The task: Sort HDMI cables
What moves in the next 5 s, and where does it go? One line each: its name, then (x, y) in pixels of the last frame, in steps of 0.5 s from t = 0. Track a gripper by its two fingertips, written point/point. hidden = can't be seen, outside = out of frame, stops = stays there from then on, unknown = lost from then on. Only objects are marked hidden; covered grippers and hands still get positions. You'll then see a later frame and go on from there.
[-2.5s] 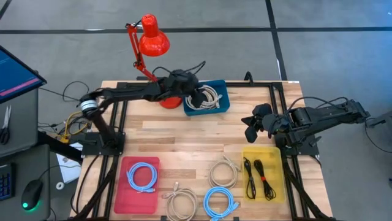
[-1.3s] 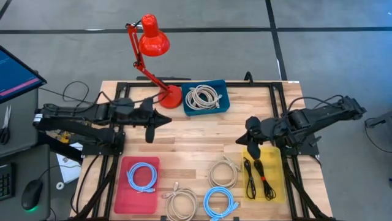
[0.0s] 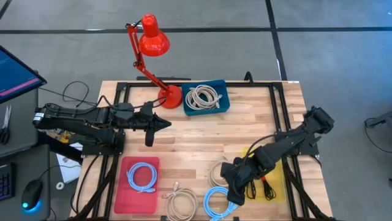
coiled blue cable: (219, 203) (219, 203) (219, 203) (218, 205) (217, 206) (217, 206) (217, 206) (217, 206) (217, 205) (218, 196) (223, 179)
robot's right gripper: (230, 190)/(230, 189) (231, 203)/(233, 195) (224, 198)/(229, 191) (222, 198)/(227, 192) (225, 195)/(225, 194) (225, 199)/(228, 195) (226, 199)/(230, 194) (225, 197)/(226, 196) (225, 195)/(225, 195) (226, 184)/(226, 184) (223, 161)/(223, 161)

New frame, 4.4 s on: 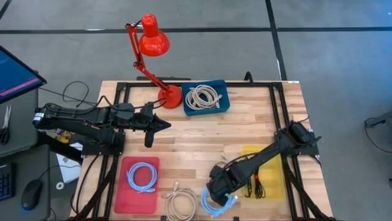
coiled blue cable: (217, 201) (223, 179) (223, 179) (223, 179) (223, 179) (221, 178) (217, 176) (214, 176) (198, 164) (186, 158) (177, 156)
robot's left gripper: (171, 125)/(171, 125) (171, 125)/(171, 125) (171, 127)/(171, 127) (171, 127)/(171, 127) (171, 127)/(171, 127) (171, 127)/(171, 127) (171, 127)/(171, 127) (171, 127)/(171, 127) (171, 128)/(171, 128) (165, 125)/(165, 125) (166, 135)/(165, 138)
robot's right gripper: (225, 187)/(225, 187) (225, 165)/(225, 165) (221, 164)/(221, 164) (222, 175)/(223, 170) (228, 174)/(230, 165) (224, 168)/(226, 164) (225, 166)/(225, 166) (222, 163)/(222, 163) (216, 147)/(216, 147) (191, 147)/(191, 147) (181, 140)/(181, 140)

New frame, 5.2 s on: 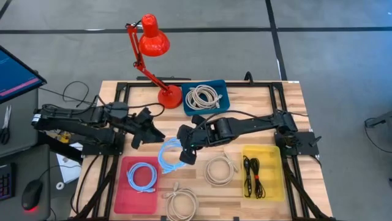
coiled blue cable: (174, 155) (173, 149) (171, 147) (167, 144) (159, 148) (149, 159) (145, 174) (142, 187) (140, 189) (138, 192) (137, 193)
robot's left gripper: (165, 137)/(164, 141) (171, 144)/(170, 148) (171, 146)/(171, 146) (171, 146)/(171, 146) (163, 147)/(163, 147) (152, 159)/(152, 159) (144, 176)/(144, 176) (139, 187)/(139, 187) (133, 190)/(133, 190) (132, 188)/(133, 192) (122, 191)/(123, 197)
robot's right gripper: (182, 139)/(182, 139) (181, 133)/(181, 133) (181, 132)/(181, 132) (181, 144)/(182, 138) (199, 148)/(202, 138) (212, 133)/(215, 125) (224, 117)/(227, 111) (228, 109)/(230, 106) stops

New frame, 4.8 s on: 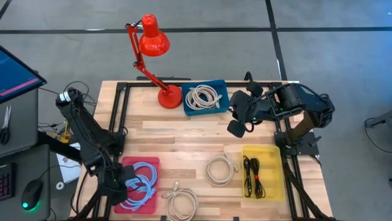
coiled beige cable: (220, 171) (220, 171) (220, 171) (220, 171) (220, 171) (220, 171) (220, 171) (220, 171) (219, 171) (220, 161) (235, 136)
robot's left gripper: (126, 190)/(127, 196) (119, 190)/(119, 195) (139, 173)/(139, 179) (157, 154)/(157, 158) (165, 140)/(165, 145) stops
robot's right gripper: (229, 109)/(230, 106) (229, 109)/(230, 106) (227, 127)/(228, 124) (231, 136)/(232, 133) (235, 151)/(236, 147) (229, 175)/(229, 169) (230, 188)/(228, 176) (228, 188)/(226, 179) (225, 185)/(225, 184) (219, 174)/(219, 173) (229, 151)/(229, 150)

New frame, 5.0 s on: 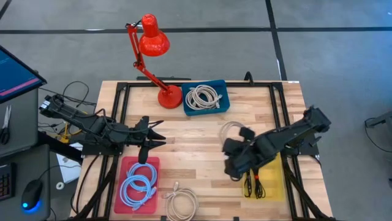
coiled beige cable: (235, 136) (235, 123) (215, 96) (210, 93) stops
robot's right gripper: (229, 151)/(229, 150) (231, 138)/(231, 137) (212, 114)/(213, 113) (206, 101)/(206, 100) (204, 98)/(205, 97) (203, 99)/(205, 97) (202, 105)/(205, 98) (205, 122)/(205, 122) (204, 136)/(204, 136) (205, 140)/(205, 140) (214, 144)/(214, 144)

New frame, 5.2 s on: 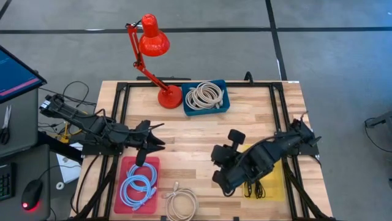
robot's left gripper: (165, 144)/(165, 148) (164, 168)/(164, 170) (171, 180)/(170, 184) (179, 187)/(177, 196) (182, 193)/(180, 202) (177, 191)/(176, 196) (185, 183)/(184, 188) (190, 179)/(189, 184) (184, 186)/(183, 190) (180, 183)/(179, 185) (182, 182)/(182, 184)
robot's right gripper: (216, 150)/(216, 150) (216, 151)/(216, 151) (214, 145)/(214, 145) (214, 144)/(214, 144) (214, 142)/(214, 142) (213, 142)/(213, 142) (213, 139)/(213, 139) (226, 141)/(226, 141) (227, 142)/(227, 142) (235, 129)/(235, 129) (235, 128)/(235, 128)

